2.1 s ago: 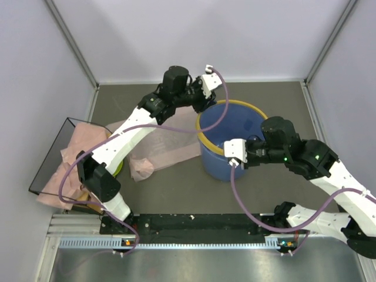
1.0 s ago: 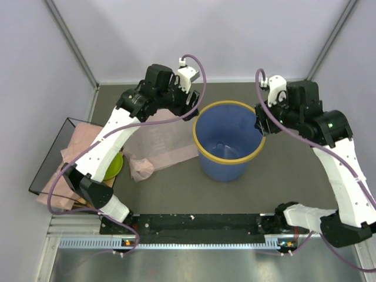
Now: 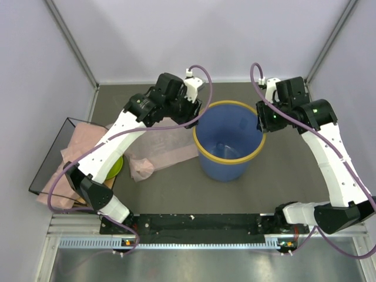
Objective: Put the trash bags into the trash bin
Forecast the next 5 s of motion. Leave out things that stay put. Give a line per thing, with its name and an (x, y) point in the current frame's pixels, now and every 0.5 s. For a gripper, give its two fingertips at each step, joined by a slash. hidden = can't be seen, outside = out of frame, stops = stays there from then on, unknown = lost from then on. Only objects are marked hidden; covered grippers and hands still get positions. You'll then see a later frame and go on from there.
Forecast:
yellow ring: (229, 132) (228, 130) (229, 127) (230, 139) (231, 151) (260, 124) (288, 99) (282, 120) (278, 128) stops
translucent pink trash bag: (159, 139) (159, 139) (159, 139) (159, 139) (159, 139) (159, 139) (159, 139) (159, 139) (159, 139) (160, 136) (148, 103)
robot's left gripper: (191, 118)/(198, 123) (196, 117)/(196, 117) (196, 113)/(196, 113) (194, 122)/(194, 122) (196, 122)/(200, 129) (176, 90)/(185, 97) (147, 94)/(163, 100) (143, 144)/(149, 154) (141, 156)/(143, 169) (148, 153)/(148, 153) (141, 72)/(141, 72)
robot's right gripper: (259, 127)/(265, 125) (261, 127)/(263, 127) (262, 124)/(264, 124) (258, 131)/(260, 130) (252, 128)/(253, 128) (263, 105)/(263, 105) (323, 103)/(324, 103) (309, 121)/(310, 121) (298, 121)/(311, 123) (293, 101)/(313, 103) (254, 90)/(270, 77)

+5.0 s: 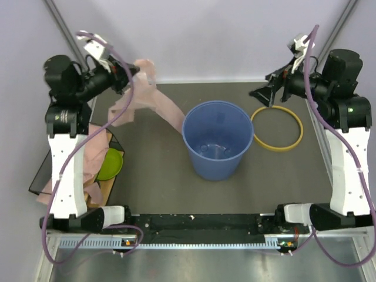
translucent pink trash bag: (147, 100) (153, 99) (157, 101) (158, 104) (171, 102) (204, 103) (236, 116) (256, 100) (213, 94) (206, 107) (208, 119)
robot's left gripper: (139, 67)/(139, 67) (161, 58)/(161, 58) (172, 63)/(172, 63) (121, 59)/(143, 79) (148, 96)/(148, 96) (188, 87)/(188, 87) (233, 83)/(233, 83) (230, 86)/(230, 86) (185, 79)/(185, 79) (189, 93)/(189, 93) (202, 115)/(202, 115)
robot's right gripper: (249, 92)/(265, 77) (189, 88)/(199, 66) (171, 80)/(181, 67) (178, 71)/(178, 71) (187, 59)/(187, 59) (255, 42)/(255, 42) (258, 40)/(258, 40) (252, 25)/(252, 25) (207, 39)/(207, 39) (201, 84)/(201, 84) (202, 92)/(202, 92)

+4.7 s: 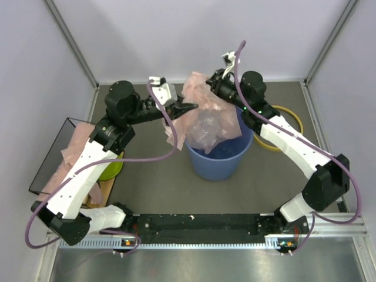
translucent pink trash bag: (204, 113) (210, 124) (214, 131) (216, 138) (217, 143) (219, 145) (221, 146) (218, 142) (216, 132) (218, 122) (219, 124)
robot's left gripper: (198, 104)/(198, 104) (198, 115)/(201, 129) (180, 113)/(185, 135) (186, 136)/(188, 160) (199, 122)/(206, 135) (202, 144)/(202, 144) (193, 140)/(196, 150) (202, 130)/(205, 142) (196, 103)/(196, 103) (196, 96)/(196, 96) (162, 87)/(170, 90)
robot's right gripper: (192, 87)/(192, 87) (230, 95)/(230, 95) (238, 131)/(238, 131) (243, 135)/(243, 135) (241, 146)/(241, 146) (246, 144)/(252, 138) (252, 141)/(252, 141) (252, 138)/(252, 138) (259, 120)/(259, 120) (254, 109)/(254, 109) (253, 122)/(253, 122)

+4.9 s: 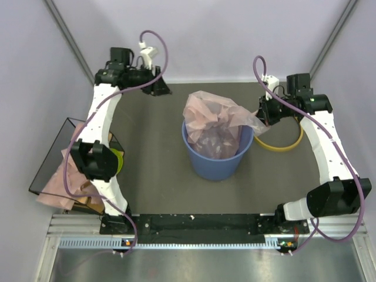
translucent pink trash bag: (219, 123) (219, 124) (217, 125) (211, 124) (207, 123) (208, 124) (210, 125) (205, 130) (216, 143) (224, 148) (225, 149)
robot's left gripper: (167, 90)/(173, 92) (199, 92)/(204, 114) (194, 107)/(194, 107) (163, 109)/(168, 112) (141, 79)/(152, 88) (198, 100)/(199, 109) (205, 114)/(204, 122) (205, 123)/(205, 123) (207, 170)/(207, 170) (208, 171)/(208, 171) (204, 173)/(202, 179)
robot's right gripper: (253, 122)/(253, 122) (252, 124)/(252, 124) (252, 124)/(252, 124) (252, 125)/(252, 125) (252, 122)/(252, 122) (254, 115)/(254, 115) (254, 115)/(254, 115) (257, 113)/(257, 113) (258, 119)/(258, 119) (258, 128)/(258, 128) (258, 132)/(258, 132)

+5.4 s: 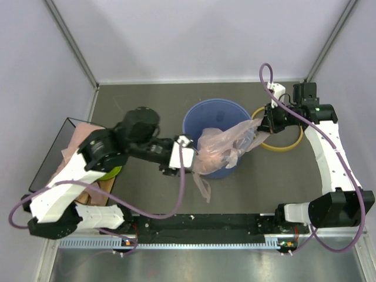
translucent pink trash bag: (225, 149) (225, 149) (226, 149) (225, 148) (217, 144) (217, 144) (217, 145) (213, 134) (209, 122) (207, 121) (211, 118)
robot's left gripper: (198, 155)/(195, 172) (192, 158)/(194, 171) (202, 158)/(204, 169) (201, 158)/(201, 158) (179, 125)/(179, 125) (176, 112)/(182, 122) (198, 127)/(202, 141) (186, 116)/(186, 116) (181, 111)/(181, 111) (178, 105)/(181, 107) (180, 101)/(182, 102)
robot's right gripper: (258, 129)/(258, 129) (258, 127)/(258, 127) (258, 127)/(258, 127) (258, 127)/(258, 127) (258, 123)/(258, 123) (258, 117)/(258, 117) (258, 117)/(258, 117) (257, 115)/(257, 115) (254, 115)/(254, 115) (254, 107)/(254, 107) (261, 101)/(261, 101)

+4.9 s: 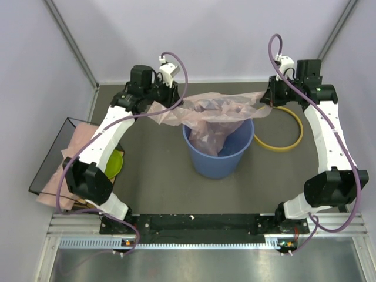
translucent pink trash bag: (211, 118) (210, 119) (209, 119) (209, 119) (209, 119) (209, 120) (210, 120) (212, 121) (219, 133) (220, 137) (219, 137)
robot's left gripper: (180, 100)/(182, 102) (183, 110)/(183, 110) (175, 118)/(180, 120) (169, 77)/(179, 93) (203, 98)/(204, 111) (205, 107)/(205, 120) (207, 108)/(207, 113) (207, 123)/(207, 123) (203, 172)/(203, 172) (196, 176)/(196, 177) (196, 122)/(197, 139)
robot's right gripper: (261, 101)/(261, 101) (259, 115)/(259, 115) (258, 124)/(258, 124) (256, 126)/(256, 126) (256, 126)/(256, 126) (256, 128)/(256, 128) (256, 129)/(256, 129) (258, 130)/(258, 130) (263, 134)/(263, 134) (262, 136)/(262, 136) (259, 138)/(259, 138)

